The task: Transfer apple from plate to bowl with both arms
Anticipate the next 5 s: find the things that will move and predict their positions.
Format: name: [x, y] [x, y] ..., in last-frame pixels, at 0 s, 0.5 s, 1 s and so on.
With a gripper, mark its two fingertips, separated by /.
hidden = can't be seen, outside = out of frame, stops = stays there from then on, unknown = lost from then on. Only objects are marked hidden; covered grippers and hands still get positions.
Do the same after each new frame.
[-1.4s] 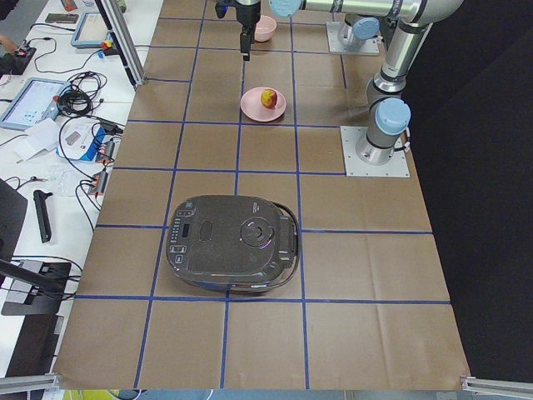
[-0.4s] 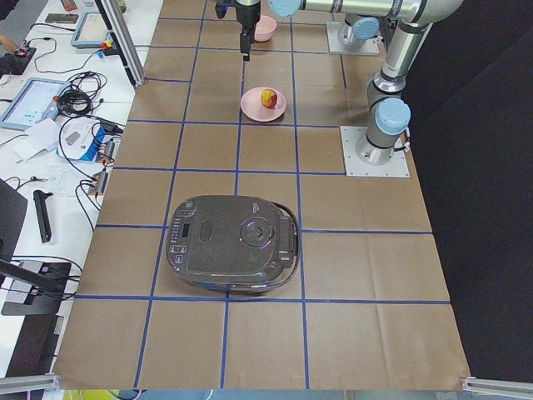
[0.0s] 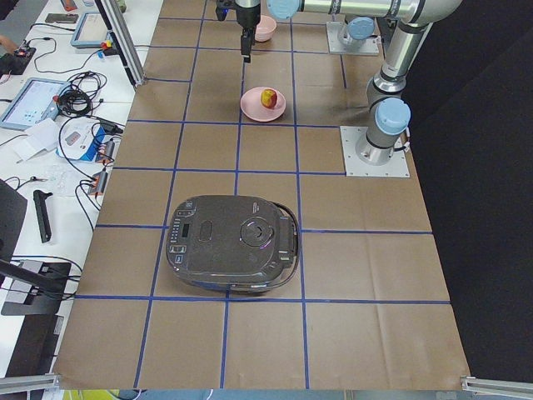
pink bowl: [262, 28] hidden hidden hidden hidden [254, 45] [254, 53] stops
right gripper: [247, 62]/[247, 53] [253, 71]/[253, 60] [259, 80]/[259, 68] [264, 88]/[264, 76] [267, 95]/[266, 84] [268, 100]/[268, 88] [269, 101]/[269, 89] [266, 102]/[269, 90] [264, 103]/[268, 92] stops
left gripper: outside outside outside [258, 27]/[258, 23] [256, 32]/[256, 27] [254, 37]/[254, 32] [253, 43]/[253, 36] outside outside outside outside

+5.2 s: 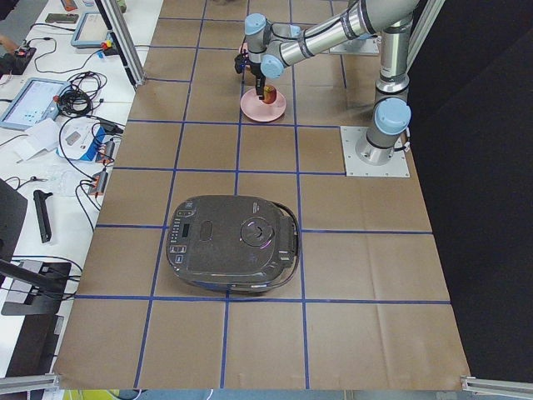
red-yellow apple: [268, 94] [261, 74] [255, 55] stops
right gripper: [261, 99]/[266, 89] [256, 80]/[259, 70] [250, 61]/[252, 51] [251, 60]/[252, 50] [252, 59]/[252, 49] [253, 58]/[252, 48] [253, 56]/[253, 46] [254, 54]/[253, 44] [254, 53]/[254, 42] [257, 58]/[257, 47] [260, 62]/[260, 51]

